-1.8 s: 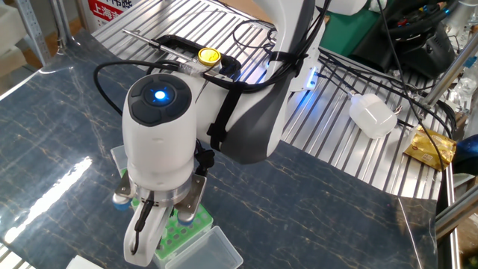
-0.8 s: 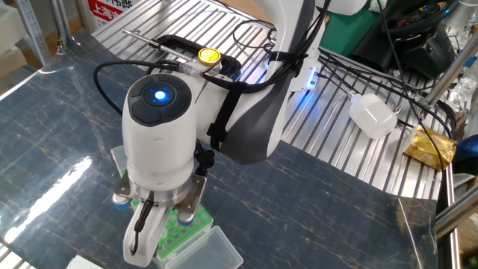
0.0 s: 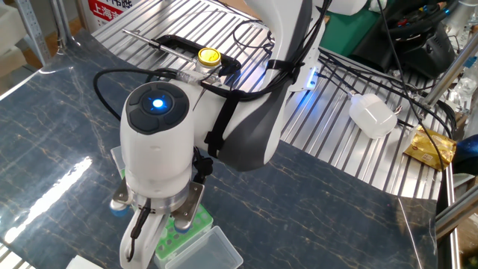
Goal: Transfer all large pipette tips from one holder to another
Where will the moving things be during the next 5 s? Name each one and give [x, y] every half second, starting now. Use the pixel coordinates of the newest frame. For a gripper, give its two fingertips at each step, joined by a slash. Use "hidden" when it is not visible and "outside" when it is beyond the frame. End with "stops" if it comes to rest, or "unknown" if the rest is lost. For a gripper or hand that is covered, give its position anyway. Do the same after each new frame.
gripper: [169, 219]/[152, 259] [169, 220]/[152, 260] [168, 219]/[153, 259] [169, 219]/[154, 259] [169, 219]/[154, 259] [169, 219]/[154, 259] [169, 219]/[154, 259] [163, 235]/[160, 241] [161, 232]/[160, 235] [160, 224]/[160, 226] [161, 218]/[160, 220]

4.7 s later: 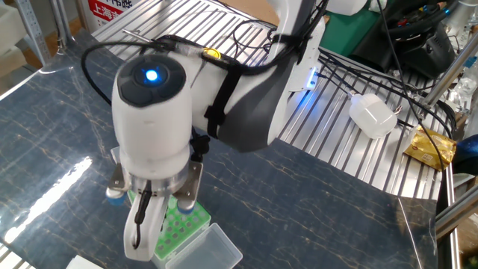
large clear pipette tip: hidden hidden hidden hidden [171, 204] [165, 193] [159, 183] [154, 174] [144, 168] [135, 162] [136, 161]
gripper: [160, 224]/[160, 226] [161, 216]/[160, 219] [162, 203]/[162, 206] [166, 196]/[166, 199] [166, 187]/[166, 189] [160, 179]/[160, 181] [154, 170]/[155, 172] [148, 158]/[150, 160] [138, 150]/[140, 152] [129, 143]/[131, 144] [131, 140]/[133, 141]

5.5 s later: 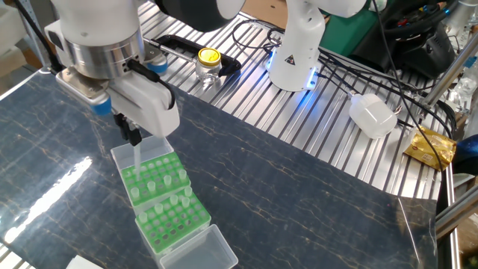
large clear pipette tip: [137, 160] [139, 161] [140, 162] [140, 164] [140, 168] [140, 172] [141, 178] [141, 182] [141, 185] stops
gripper: [132, 140]/[134, 142] [134, 142]/[136, 143] [136, 142]/[138, 144] [137, 144]/[138, 146] [137, 150]/[139, 151] [137, 155]/[139, 157] [137, 163]/[139, 165] [137, 168]/[139, 169] [137, 168]/[139, 169] [137, 168]/[139, 169] [124, 158]/[153, 181]

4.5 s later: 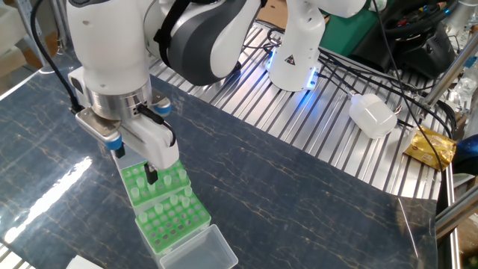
gripper: [137, 168]/[139, 169] [124, 158]/[153, 181] [128, 155]/[151, 183] [135, 153]/[150, 185] [147, 153]/[156, 188] [167, 154]/[167, 191] [179, 155]/[175, 192] [194, 159]/[183, 197] [202, 171]/[184, 205] [204, 178]/[181, 210] [205, 186]/[178, 214]

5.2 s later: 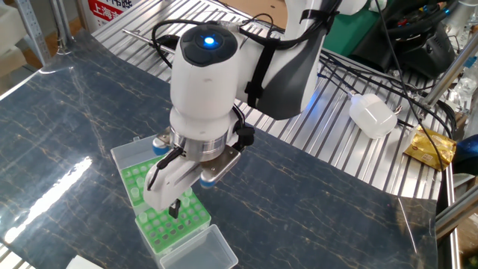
gripper: [205, 187]/[177, 214] [202, 187]/[174, 215] [201, 191]/[173, 218] [199, 193]/[172, 220] [201, 191]/[174, 216] [201, 190]/[174, 216] [201, 190]/[174, 216] [201, 190]/[174, 216] [201, 190]/[174, 216] [190, 199]/[188, 201] [191, 190]/[190, 192]

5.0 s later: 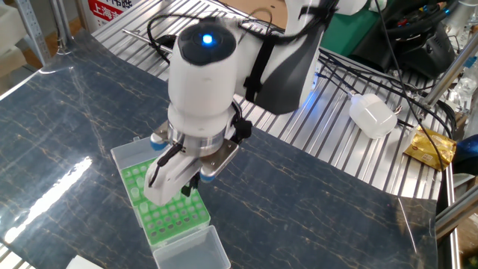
large clear pipette tip: [187, 200] [189, 195] [190, 189] [190, 185] [190, 180] [189, 175] [186, 169] [183, 163] [181, 158] [176, 151] [168, 143]
gripper: [191, 190]/[190, 192] [193, 183]/[192, 185] [196, 172]/[195, 174] [199, 166]/[198, 169] [198, 163]/[197, 165] [192, 157]/[192, 160] [189, 154]/[190, 157] [186, 146]/[187, 149] [182, 138]/[184, 141] [177, 131]/[179, 133] [169, 124]/[172, 126]

